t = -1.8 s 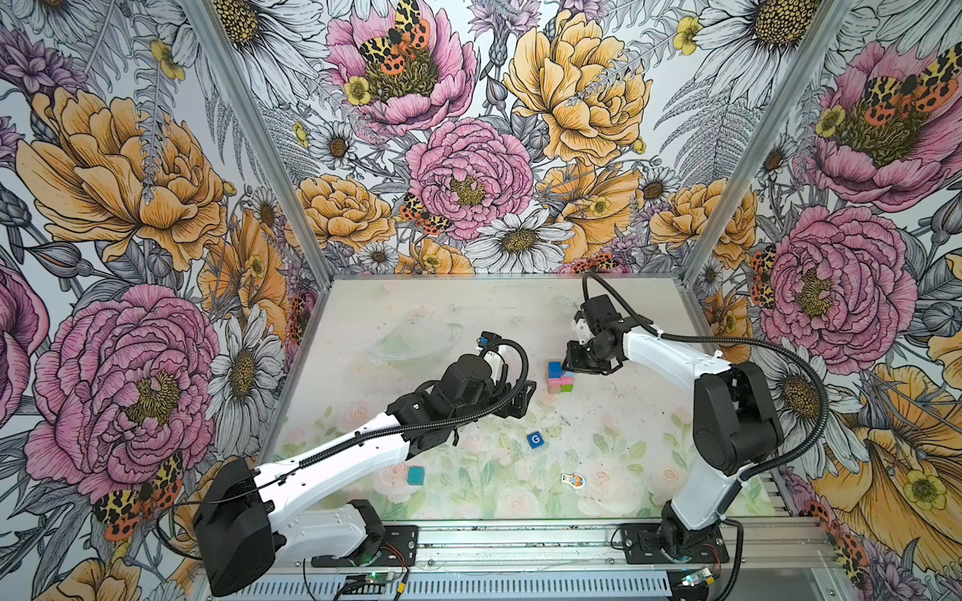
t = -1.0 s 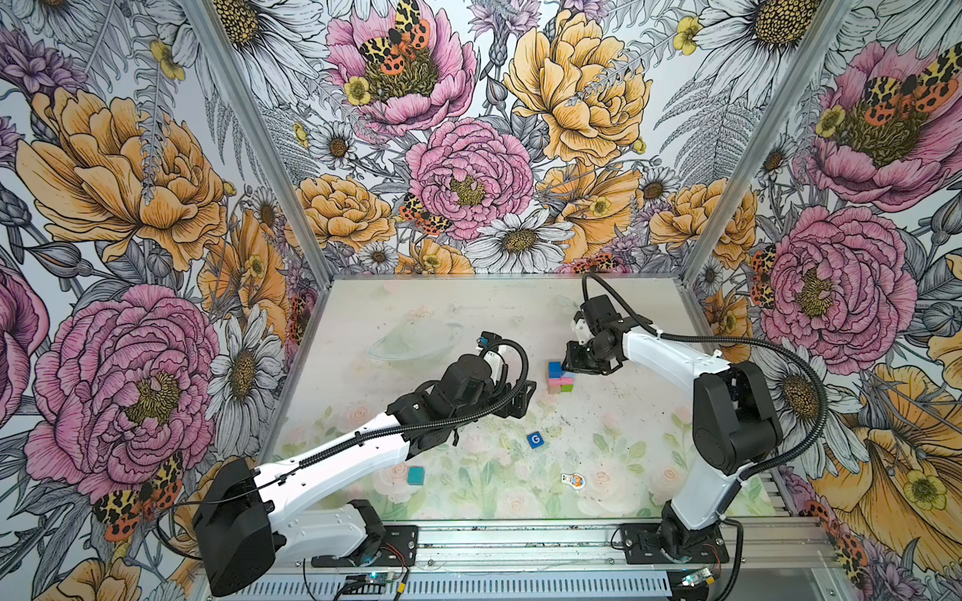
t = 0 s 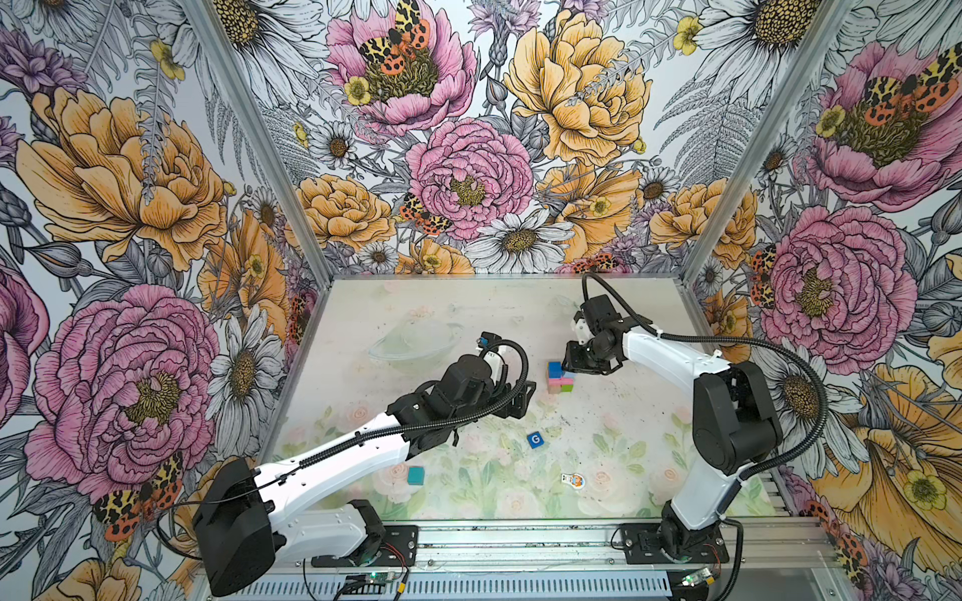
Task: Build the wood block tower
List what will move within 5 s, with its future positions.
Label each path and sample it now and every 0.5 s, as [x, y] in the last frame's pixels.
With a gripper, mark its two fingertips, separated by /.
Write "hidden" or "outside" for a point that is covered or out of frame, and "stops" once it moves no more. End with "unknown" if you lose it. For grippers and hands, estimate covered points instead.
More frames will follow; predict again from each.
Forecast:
robot's left gripper: [497, 375]/[535, 386] [497, 373]/[534, 385] [496, 372]/[534, 384] [492, 373]/[530, 385] [482, 376]/[519, 389] [475, 378]/[512, 389] [470, 378]/[507, 390] [467, 379]/[504, 391] [463, 381]/[500, 392] [461, 381]/[497, 392] [445, 388]/[481, 397]
robot's right gripper: [563, 367]/[576, 369] [563, 367]/[576, 368] [560, 362]/[583, 365] [551, 364]/[582, 367] [547, 365]/[581, 368] [546, 366]/[579, 368] [541, 364]/[573, 366] [544, 367]/[575, 369] [549, 368]/[571, 369] [545, 367]/[573, 368] [548, 346]/[580, 347]

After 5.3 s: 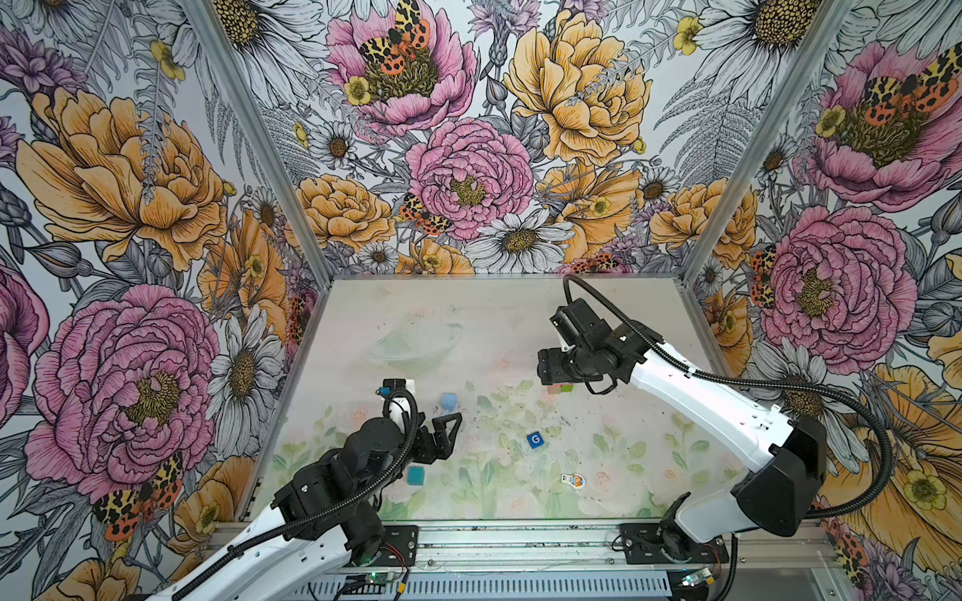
robot's left gripper: [426, 415]/[461, 417] [418, 433]/[455, 430] [411, 444]/[445, 436] [405, 458]/[435, 449] [404, 476]/[434, 466] [404, 477]/[430, 470] [409, 478]/[425, 473] [411, 475]/[425, 472] [441, 436]/[455, 434] [486, 379]/[500, 380] [530, 355]/[543, 357]
robot's right gripper: [540, 371]/[572, 369] [529, 373]/[564, 370] [510, 368]/[543, 362] [505, 370]/[536, 363] [518, 379]/[549, 373] [537, 385]/[570, 379] [546, 387]/[578, 382] [548, 386]/[581, 382] [576, 385]/[610, 386] [602, 383]/[636, 389] [614, 380]/[648, 390]

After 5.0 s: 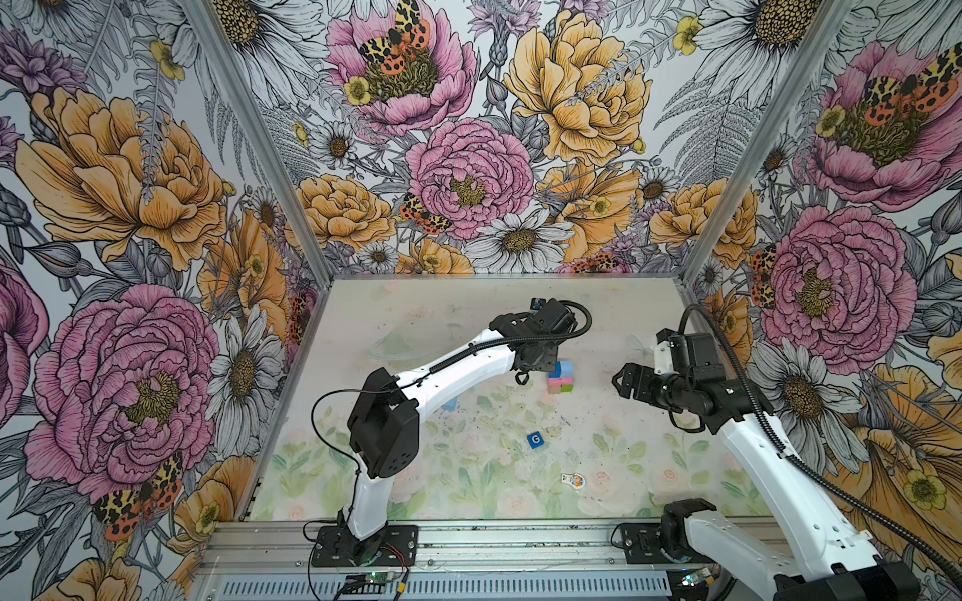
robot's left gripper: [530, 355]/[543, 357] [544, 355]/[556, 357] [548, 355]/[560, 356] [555, 356]/[568, 357] stops

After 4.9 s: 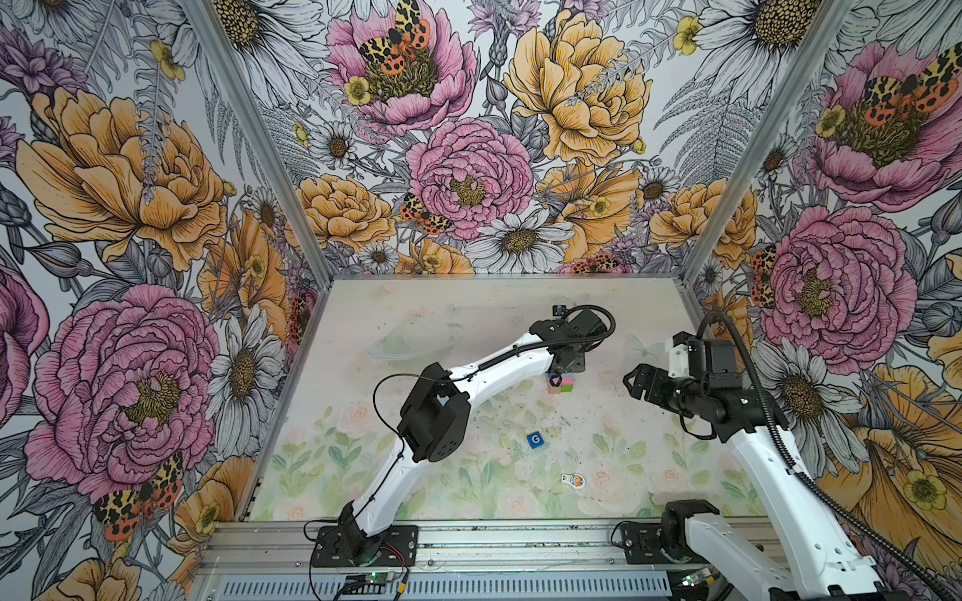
robot's left gripper: [552, 359]/[572, 359] [543, 338]/[569, 338] [455, 368]/[484, 364] [401, 408]/[441, 392] [385, 422]/[425, 405] [380, 434]/[418, 416] stops
robot's right gripper: [625, 379]/[659, 392] [627, 378]/[661, 391] [592, 369]/[626, 373] [505, 371]/[539, 364] [474, 394]/[506, 386] [447, 388]/[475, 383] [436, 406]/[461, 401] [437, 402]/[459, 399] [439, 398]/[457, 397] [448, 399]/[460, 398] [454, 391]/[465, 389]

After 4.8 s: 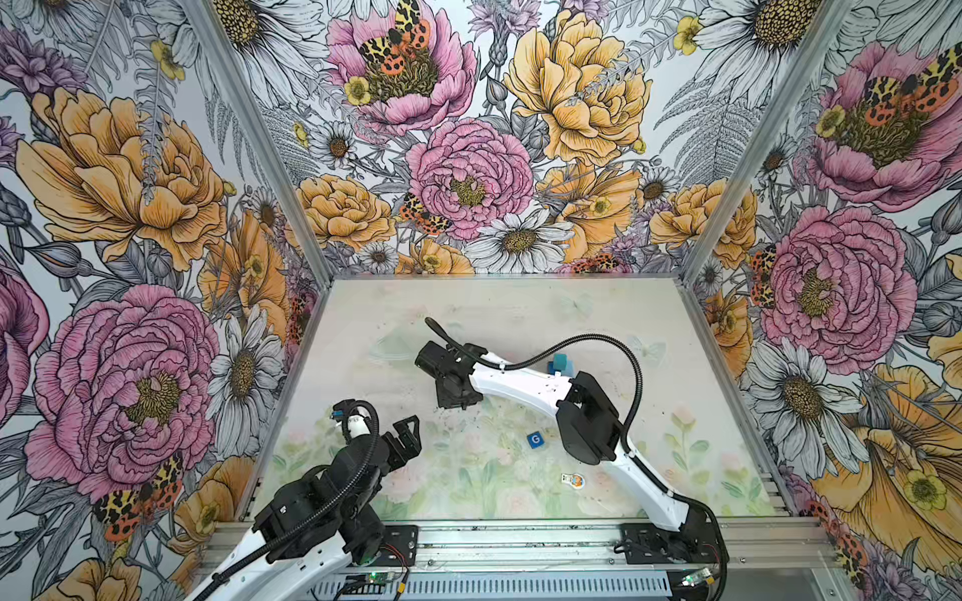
robot's left gripper: [381, 437]/[417, 420] [385, 432]/[424, 416] [416, 420]/[455, 410] [441, 402]/[481, 396] [448, 398]/[488, 393] [451, 395]/[491, 391] [451, 395]/[491, 391] [451, 395]/[491, 391] [451, 395]/[491, 390] [451, 394]/[491, 390] [453, 408]/[493, 406]
robot's right gripper: [452, 398]/[464, 396] [470, 366]/[483, 364] [529, 352]/[542, 352] [555, 350]/[567, 351] [555, 351]/[568, 351] [556, 353]/[569, 354] [557, 354]/[569, 356] [556, 354]/[568, 355] [554, 354]/[568, 356] [550, 353]/[572, 354] [560, 347]/[584, 350]

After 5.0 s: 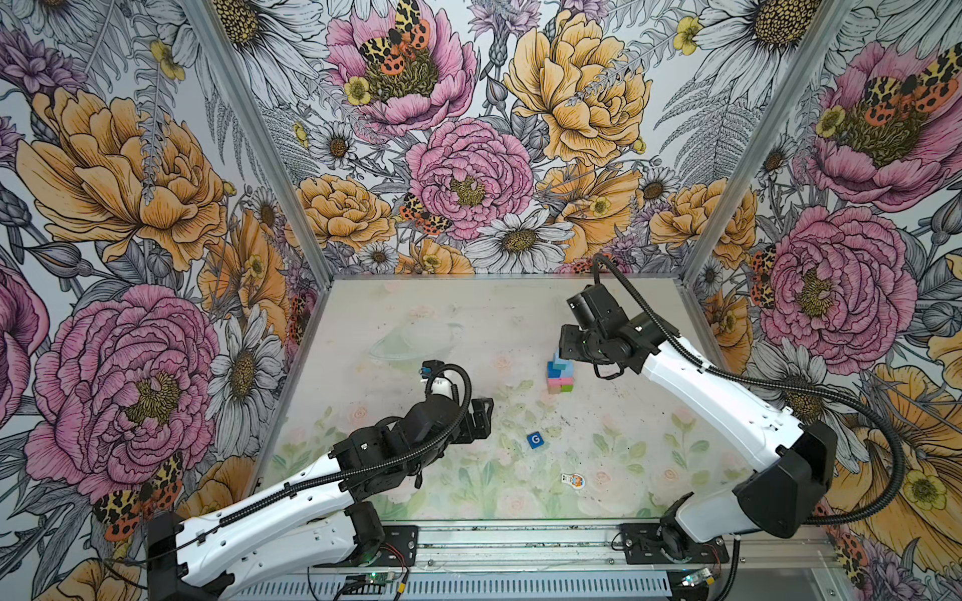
robot's left gripper: [452, 405]/[492, 403] [458, 452]/[499, 456] [454, 459]/[495, 462] [444, 460]/[485, 462] [441, 459]/[482, 459] stops
robot's right gripper: [560, 344]/[584, 347] [560, 404]/[584, 403] [556, 429]/[576, 427] [540, 438]/[557, 435] [527, 439]/[546, 435] [542, 447]/[563, 443] [565, 472]/[592, 469] [554, 485]/[580, 481] [544, 491]/[566, 486] [545, 485]/[562, 479] [546, 478]/[556, 474]

